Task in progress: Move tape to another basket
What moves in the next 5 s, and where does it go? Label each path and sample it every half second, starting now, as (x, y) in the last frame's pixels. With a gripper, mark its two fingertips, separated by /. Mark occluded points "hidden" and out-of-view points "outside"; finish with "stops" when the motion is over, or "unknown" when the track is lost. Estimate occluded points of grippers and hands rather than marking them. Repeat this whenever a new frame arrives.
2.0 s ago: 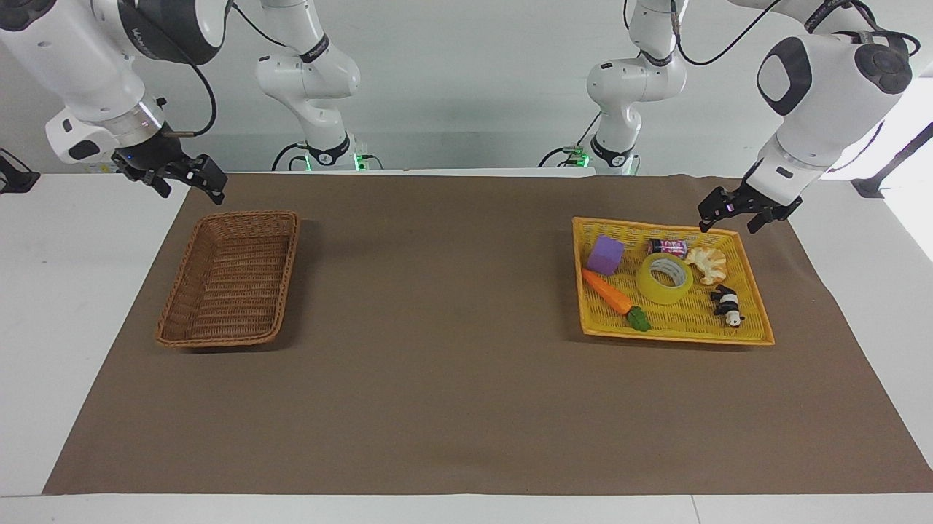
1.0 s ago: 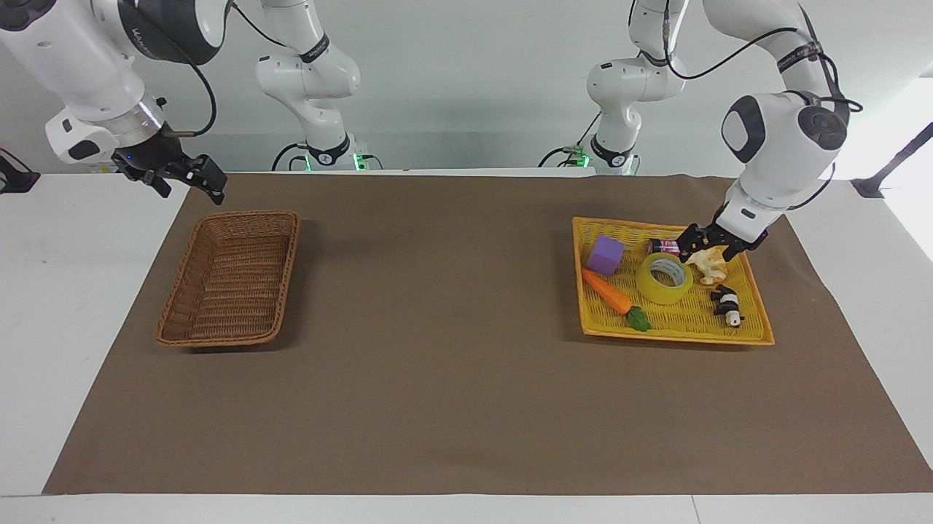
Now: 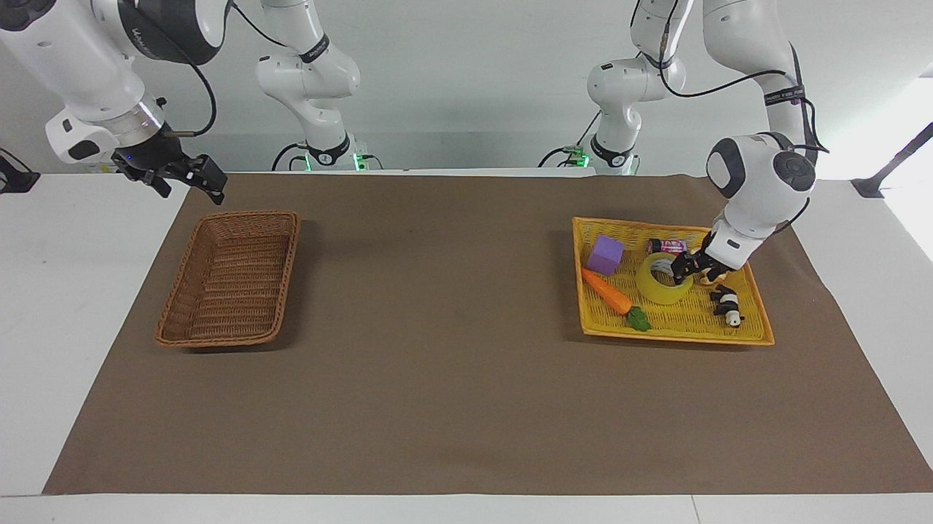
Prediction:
yellow tape roll: (663, 278) (663, 278) (664, 279) (641, 275) (575, 259) (490, 234) (473, 230) stops
robot's left gripper: (680, 283)/(711, 280) (674, 281)/(703, 278) (668, 282)/(693, 280) (687, 286)/(696, 285) (611, 272)/(620, 272) (477, 237)/(486, 239) (483, 241)/(492, 242) (494, 245)/(502, 246) stops
robot's right gripper: (169, 193)/(219, 200) (169, 193)/(219, 200) (169, 193)/(219, 200) (169, 193)/(219, 200) (169, 193)/(219, 200) (170, 193)/(219, 199) (193, 193)/(242, 189) (264, 197)/(300, 174) (340, 218)/(367, 189) (402, 220)/(432, 190) (429, 225)/(458, 196)

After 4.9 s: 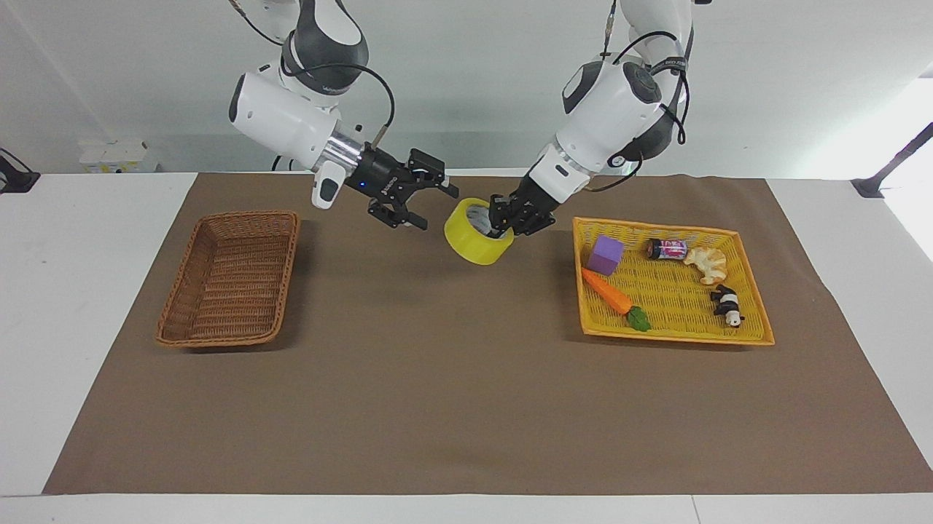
yellow tape roll: (480, 231) (480, 231) (480, 231) (480, 231) (480, 231) (480, 231) (480, 231) (481, 232) (474, 235) (407, 243) (311, 231)
robot's left gripper: (492, 242)/(500, 244) (492, 241)/(501, 243) (493, 241)/(501, 243) (493, 241)/(501, 243) (493, 241)/(501, 243) (493, 241)/(501, 243) (494, 241)/(502, 243) (494, 241)/(502, 243) (512, 233)/(545, 239) (653, 238)/(695, 231) (749, 241)/(790, 234)
robot's right gripper: (426, 224)/(455, 195) (434, 227)/(462, 202) (450, 224)/(479, 201) (448, 225)/(476, 204) (447, 228)/(473, 208) (449, 228)/(475, 208) (456, 228)/(473, 214) (456, 228)/(473, 214) (455, 230)/(473, 217) (392, 239)/(406, 227) (292, 225)/(301, 213)

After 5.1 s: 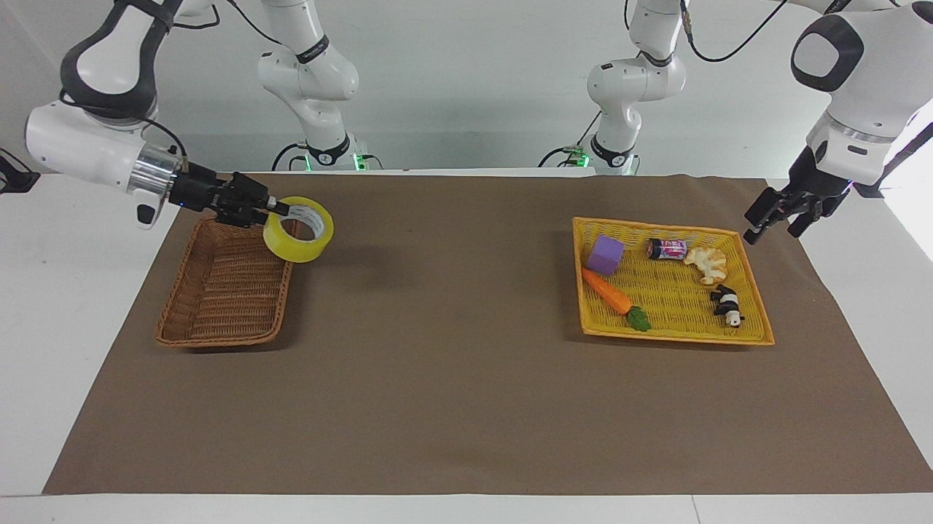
yellow tape roll: (297, 229) (248, 246) (243, 254) (247, 254) (250, 257) (254, 259) (251, 261) (249, 262) (245, 269) stops
robot's left gripper: (752, 240)/(793, 233) (754, 240)/(795, 233) (752, 221)/(791, 212) (734, 213)/(779, 208) stops
robot's right gripper: (282, 223)/(290, 211) (231, 242)/(238, 230) (224, 248)/(231, 236) (227, 250)/(235, 239) (234, 252)/(241, 240) (238, 255)/(246, 243) (234, 256)/(244, 242) (222, 259)/(238, 237) (210, 258)/(233, 232) (212, 245)/(245, 220) (185, 210)/(232, 195)

